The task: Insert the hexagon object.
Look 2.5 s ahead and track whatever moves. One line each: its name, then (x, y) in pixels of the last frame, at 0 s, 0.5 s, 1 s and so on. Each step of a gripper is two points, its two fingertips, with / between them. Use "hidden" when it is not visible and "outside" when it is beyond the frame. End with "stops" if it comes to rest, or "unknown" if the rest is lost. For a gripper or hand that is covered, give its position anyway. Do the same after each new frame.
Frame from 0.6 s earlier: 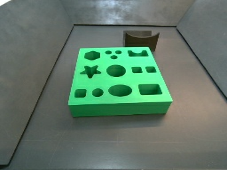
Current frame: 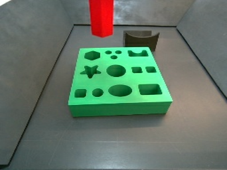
red hexagonal peg: (101, 13) (92, 28) (92, 35) (90, 38) (92, 42) (95, 52)
green shape-sorting board: (118, 81) (118, 81) (118, 81) (118, 81) (119, 82) (123, 85)
robot gripper: outside (81, 21)/(103, 21) (82, 28)/(101, 28) (80, 32)/(99, 31) (82, 35)/(101, 35) (86, 45)/(104, 45)

